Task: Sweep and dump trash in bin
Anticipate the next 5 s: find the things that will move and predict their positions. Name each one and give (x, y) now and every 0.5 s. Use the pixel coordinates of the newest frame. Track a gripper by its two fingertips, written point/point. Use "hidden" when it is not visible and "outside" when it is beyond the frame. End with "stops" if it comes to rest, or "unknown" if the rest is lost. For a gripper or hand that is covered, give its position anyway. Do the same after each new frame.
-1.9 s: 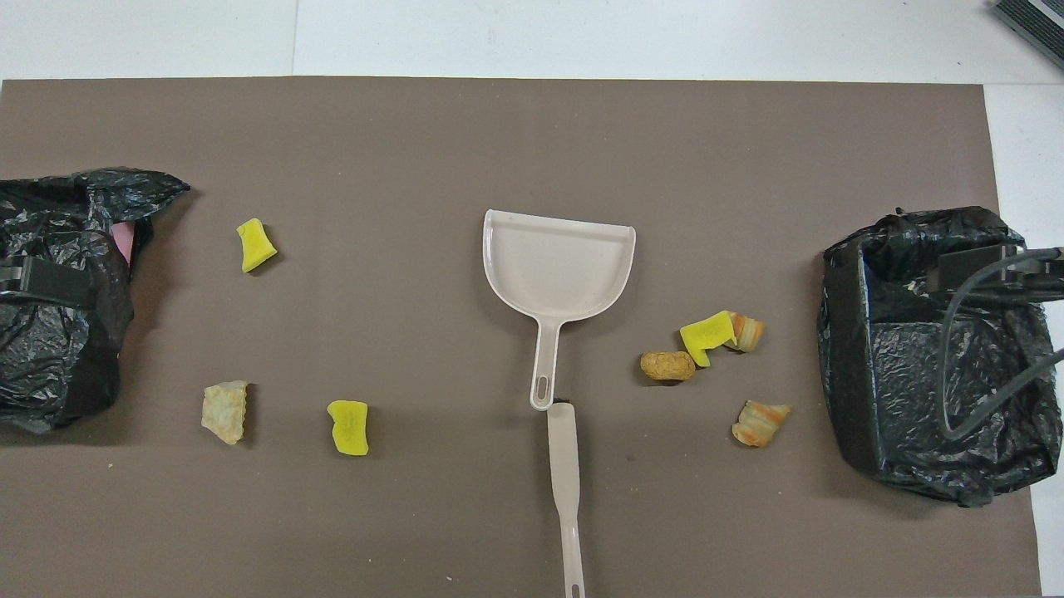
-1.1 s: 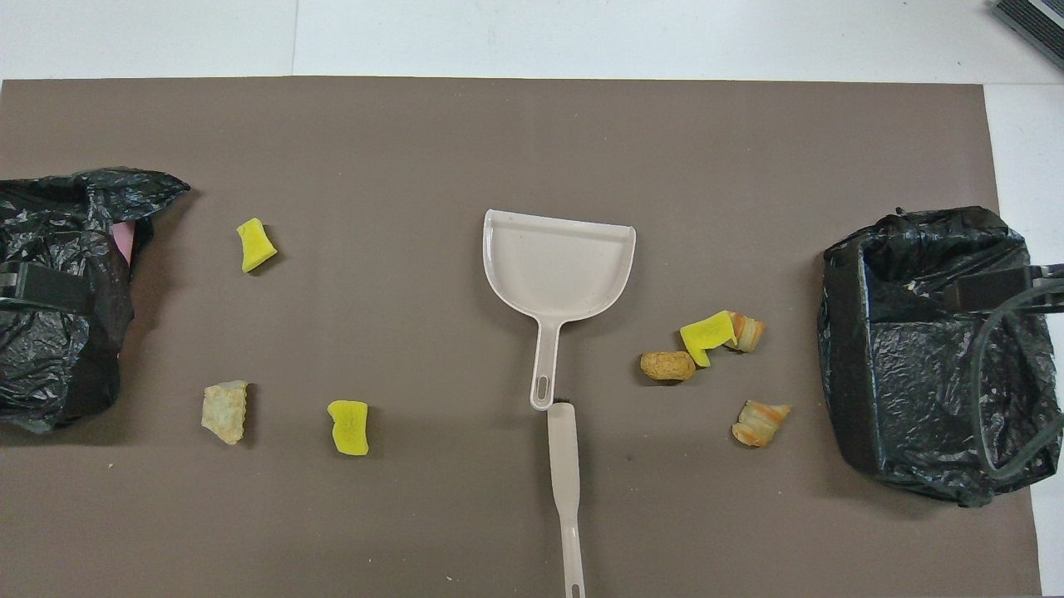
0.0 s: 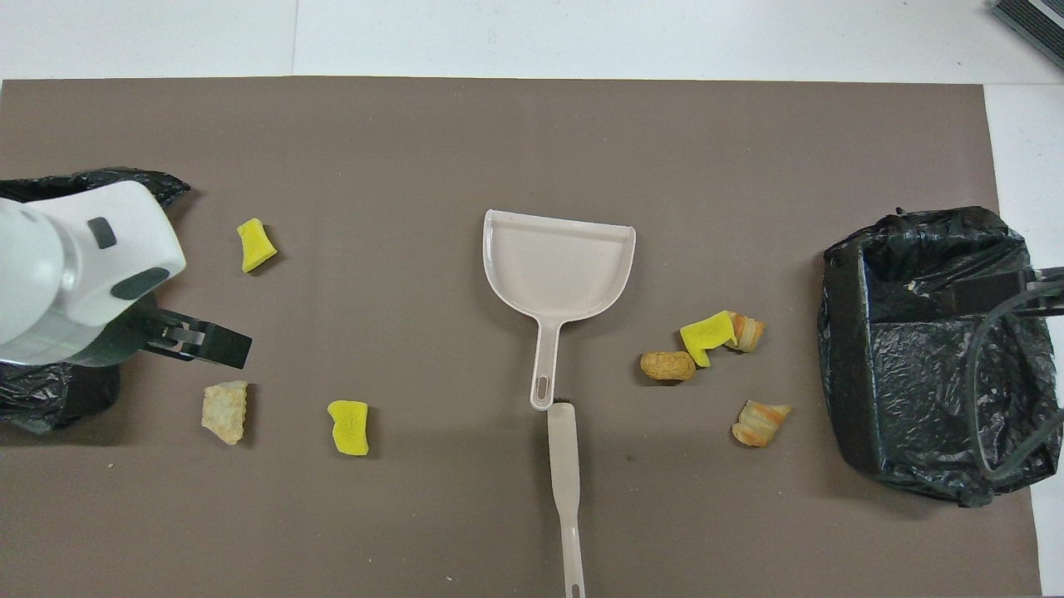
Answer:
beige hand brush: (565, 493) (565, 493) (565, 493) (565, 493) (565, 493) (565, 493) (565, 493) (553, 492) (523, 488) (493, 484) (405, 437)
robot's left gripper: (240, 355)/(151, 335) (353, 379)/(277, 357) (462, 425)/(395, 405) (548, 493)/(483, 477) (594, 549)/(530, 533) (614, 547)/(553, 535) (611, 551)/(551, 540) (597, 547)/(554, 540) (576, 536)/(558, 533) (512, 527)/(493, 527) (430, 464)/(411, 469)
robot's right gripper: (1048, 300)/(951, 303) (1048, 301)/(951, 304) (1048, 302)/(951, 305) (1048, 302)/(951, 307) (1047, 303)/(951, 308) (1047, 303)/(951, 309) (1046, 304)/(950, 310) (1045, 305)/(949, 311) (1045, 305)/(949, 311) (1045, 305)/(949, 311) (1005, 313)/(911, 320)

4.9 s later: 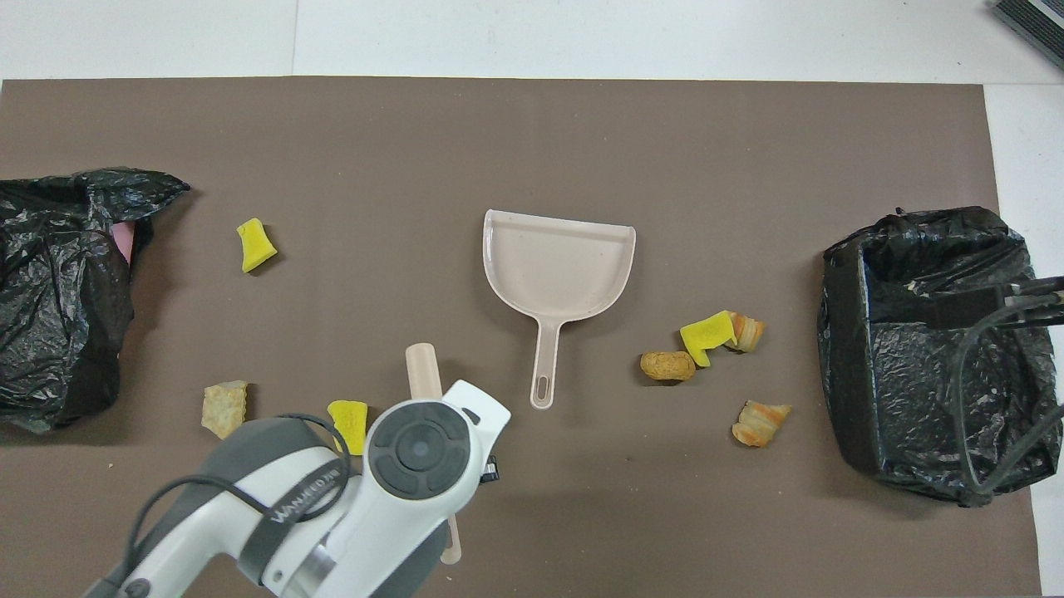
beige dustpan: (557, 286) (557, 286) (557, 286) (557, 286) (556, 285) (561, 278) (569, 277) (575, 317) (542, 343) (520, 358) (518, 359)
beige hand brush: (432, 448) (322, 403) (209, 381) (189, 424) (195, 456) (273, 450) (366, 424) (348, 356) (251, 314) (199, 288) (246, 312)
small yellow sponge piece: (256, 244) (256, 244) (256, 244) (256, 244) (256, 244) (256, 244) (256, 244) (256, 244) (256, 244) (256, 244) (298, 275)
oblong yellow sponge piece: (349, 427) (349, 427) (349, 427) (349, 427) (349, 427) (349, 428) (411, 412) (398, 395) (392, 394) stops
large croissant piece: (224, 410) hidden (224, 410) (222, 410) (241, 407) (311, 396) (392, 369) (418, 339) stops
robot's left gripper: (453, 483)/(433, 487) (339, 435)/(318, 440) (214, 416)/(193, 419) (169, 463)/(149, 467) (196, 491)/(176, 496) (289, 483)/(270, 487) (387, 454)/(370, 459) (375, 389)/(358, 394) (238, 344)/(219, 343) (188, 321)/(170, 316) (231, 342)/(214, 335)
robot's right gripper: (1028, 309)/(934, 316) (825, 314)/(737, 315) (615, 319)/(546, 314) (581, 349)/(519, 347) (560, 356)/(532, 356) (577, 343)/(555, 343) (639, 348)/(618, 360) (676, 322)/(672, 345) (638, 340)/(638, 362) (610, 355)/(608, 376) (605, 360)/(603, 382)

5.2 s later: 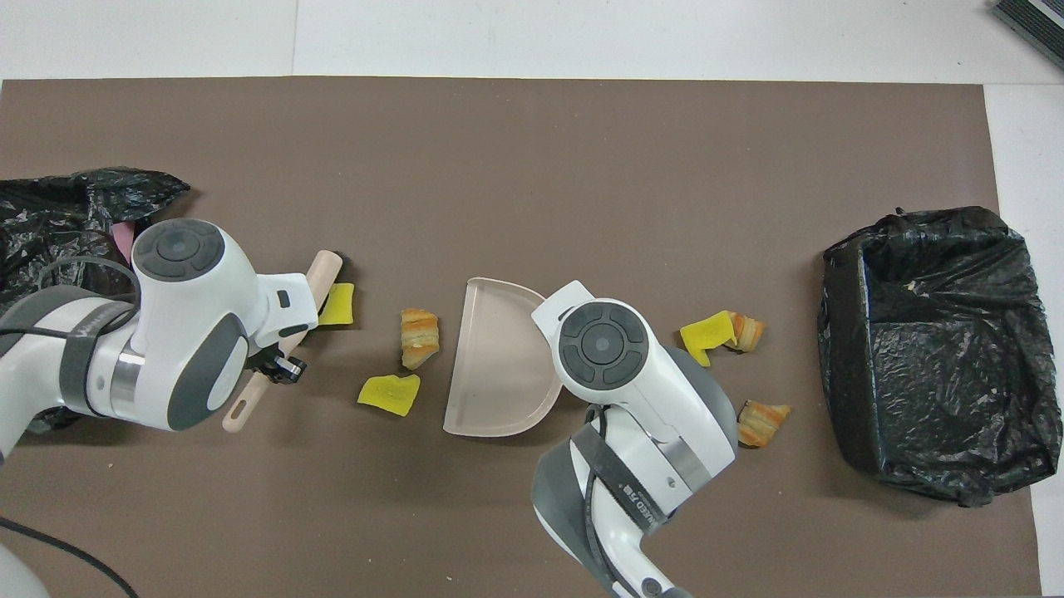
beige dustpan: (517, 359) (517, 359) (517, 359) (517, 359) (557, 330) (746, 292) (954, 325) (1018, 365) (1014, 375) (1018, 365) (1012, 359)
beige hand brush: (286, 337) (351, 388) (405, 399) (449, 400) (391, 397) (395, 420) (446, 468) (479, 492) stops
small yellow sponge piece: (336, 304) (397, 345) (449, 355) (495, 360) (518, 324) (693, 280) (895, 318) (951, 365) (914, 389) (925, 390) (928, 390)
oblong yellow sponge piece: (389, 394) (408, 397) (458, 399) (515, 399) (556, 372) (730, 345) (939, 377) (1013, 409) (1000, 412) (1002, 403) (982, 401)
large croissant piece: (419, 337) (434, 337) (473, 337) (517, 336) (560, 308) (746, 270) (949, 303) (986, 338) (919, 347) stops
robot's left gripper: (278, 374)/(262, 367) (347, 425)/(331, 419) (442, 452)/(425, 449) (456, 438)/(440, 438) (404, 432)/(386, 433) (410, 454)/(391, 456) (469, 506)/(450, 509) (495, 537)/(477, 540) (505, 517)/(450, 529) (423, 408)/(364, 436) (300, 340)/(236, 354)
robot's right gripper: (605, 360)/(603, 382) (605, 360)/(603, 382) (605, 361)/(603, 382) (606, 361)/(603, 382) (648, 338)/(643, 360) (876, 328)/(867, 354) outside outside outside outside outside

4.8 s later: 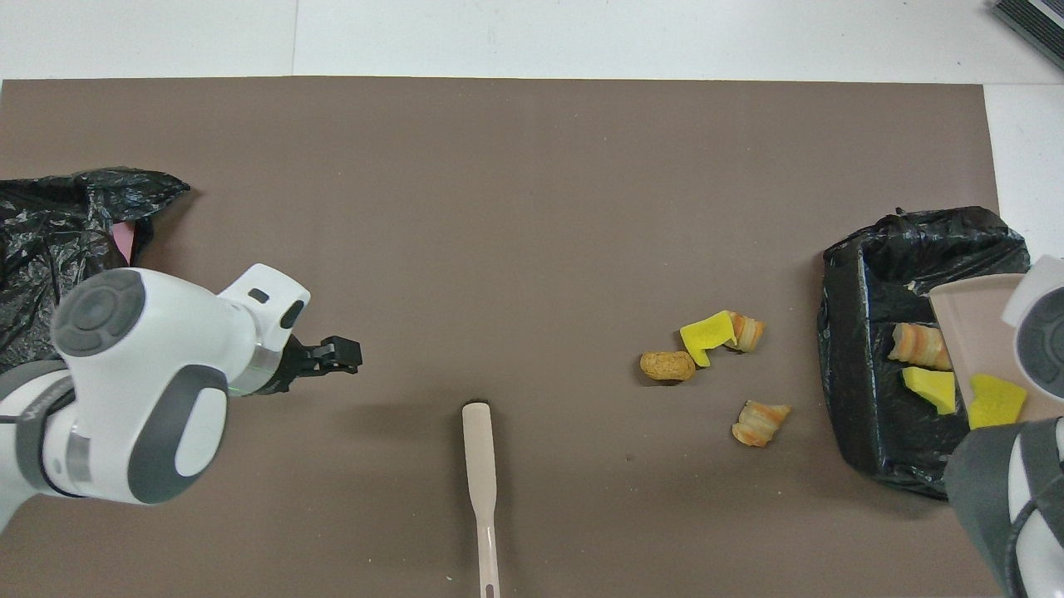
beige dustpan: (1011, 362) (1014, 354) (1039, 355) (948, 354) (756, 311) (602, 258) (495, 231) (475, 237) stops
oblong yellow sponge piece: (996, 402) (961, 400) (949, 372) hidden hidden (973, 382) stops
robot's left gripper: (352, 364)/(289, 382) (232, 313)/(167, 319) (148, 282)/(70, 281) (116, 281)/(26, 277) (101, 306)/(4, 306) (118, 311)/(21, 309) (130, 303)/(33, 300) (129, 284)/(33, 280) (130, 284)/(34, 280) (155, 284)/(62, 278) (292, 272)/(214, 258)
robot's right gripper: outside outside outside outside (847, 403)/(825, 423) (639, 346)/(614, 353) (508, 298)/(486, 298) (487, 298)/(460, 298) (502, 308)/(434, 311) (533, 439)/(459, 453) (534, 542)/(465, 561)

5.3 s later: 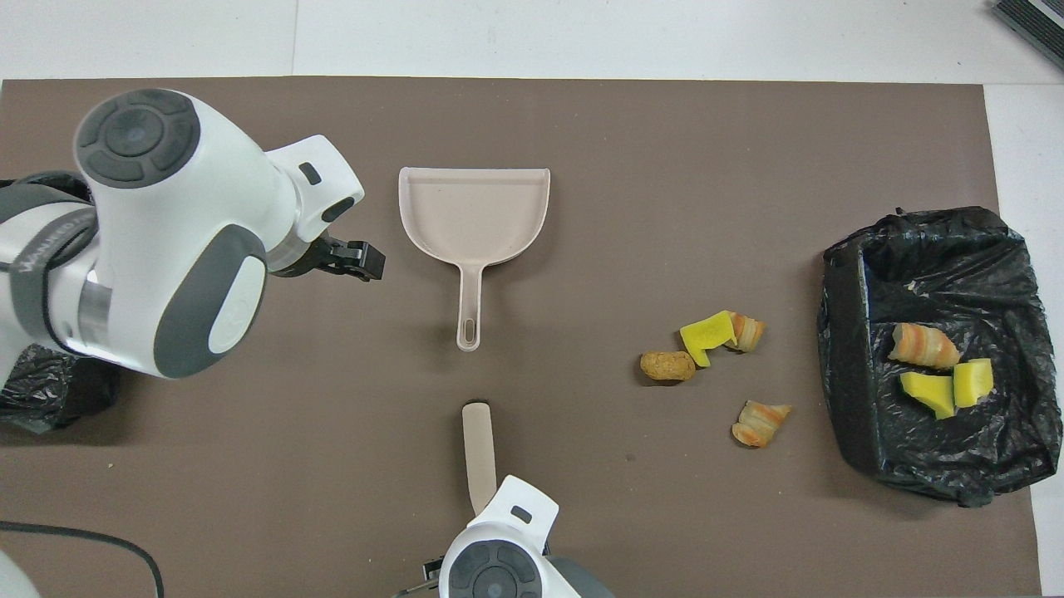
beige dustpan: (474, 238) (474, 238) (474, 238) (474, 238) (456, 235) (439, 232) (451, 268) (499, 339) (536, 375) (549, 380) (553, 382)
beige hand brush: (482, 495) (482, 495) (483, 496) (575, 442) (660, 404) (745, 366) (769, 358) (724, 382) (724, 396) (801, 432) (777, 448)
brown nugget: (667, 365) (667, 365) (667, 365) (667, 365) (667, 365) (667, 365) (662, 370) (651, 383) (640, 399) stops
notched yellow sponge piece: (707, 336) (707, 336) (707, 336) (707, 336) (707, 336) (707, 336) (693, 337) (660, 339) (628, 334) stops
small croissant piece: (743, 332) (743, 332) (743, 332) (743, 332) (743, 332) (743, 332) (725, 338) (685, 351) (656, 362) stops
robot's left gripper: (363, 271)/(291, 259) (448, 284)/(381, 280) (491, 290)/(428, 289) (478, 298)/(453, 298) (423, 274)/(402, 271) (354, 280)/(336, 267) (377, 325)/(365, 306) (414, 385)/(406, 364) (457, 411)/(451, 390) (467, 412)/(462, 392) (468, 413)/(463, 392)
robot's right gripper: (519, 543)/(454, 561) (507, 549)/(470, 559) (498, 554)/(480, 558) (591, 498)/(572, 500) (712, 413)/(692, 414) (822, 383)/(803, 388) (810, 396)/(792, 402) (734, 430)/(718, 434) (749, 437)/(730, 439) (832, 500)/(812, 501) (809, 509)/(790, 510)

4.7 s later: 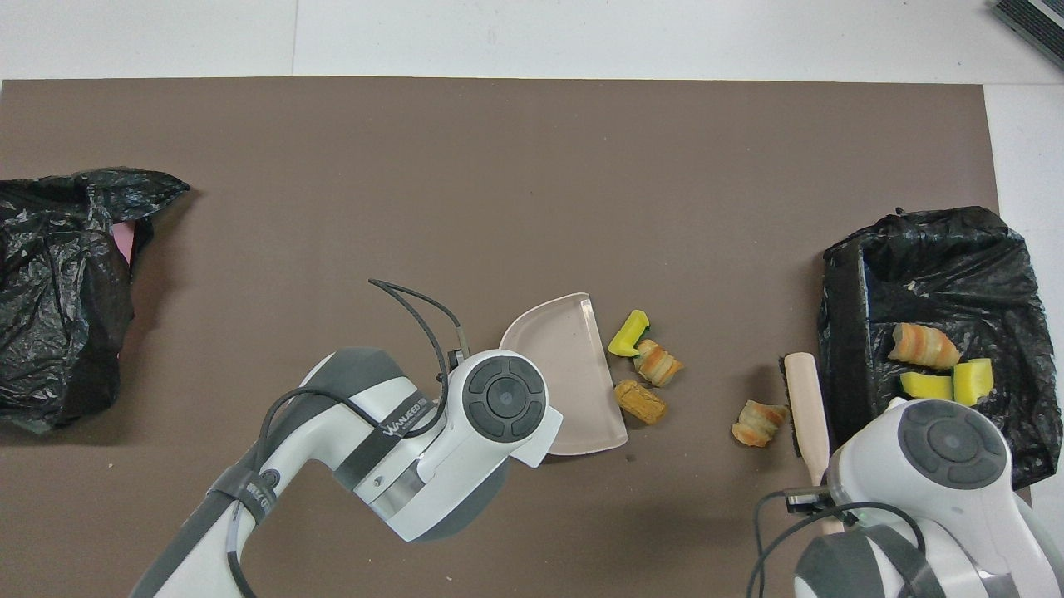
beige dustpan: (550, 380) (553, 382) (554, 382) (554, 382) (554, 382) (554, 382) (554, 382) (547, 376) (540, 353) (516, 326) (446, 293)
beige hand brush: (815, 447) (761, 448) (677, 433) (659, 411) (696, 362) (675, 344) (664, 395) (641, 402) (646, 398) (671, 415) (641, 459)
brown nugget: (640, 400) (642, 400) (581, 374) (541, 360) (538, 362) (538, 361) (534, 363) (529, 357) (515, 340) (485, 316) (416, 281)
notched yellow sponge piece: (628, 334) (628, 334) (612, 313) (603, 302) (604, 304) (597, 308) (585, 339) (568, 330) (554, 310) (526, 285) (461, 251)
small croissant piece: (657, 362) (657, 362) (617, 350) (594, 342) (595, 342) (593, 346) (575, 371) (565, 372) (551, 355) (523, 331) (453, 298)
striped croissant piece: (760, 422) (744, 417) (647, 400) (593, 390) (595, 390) (594, 391) (592, 412) (587, 411) (579, 390) (551, 364) (478, 337)
robot's left gripper: (467, 412)/(462, 392) (470, 414)/(465, 394) (471, 415)/(467, 395) (471, 415)/(467, 395) (471, 415)/(467, 395) (470, 414)/(465, 394) (470, 414)/(465, 394) (466, 408)/(461, 387) (465, 395)/(459, 375) (431, 359)/(426, 339) (359, 315)/(357, 295)
robot's right gripper: (837, 509)/(816, 510) (777, 501)/(759, 502) (681, 487)/(664, 489) (654, 480)/(636, 482) (746, 409)/(727, 416) (703, 373)/(688, 382) (696, 445)/(681, 455) (671, 445)/(656, 453) (654, 450)/(637, 456) (692, 467)/(672, 470) (673, 533)/(651, 535)

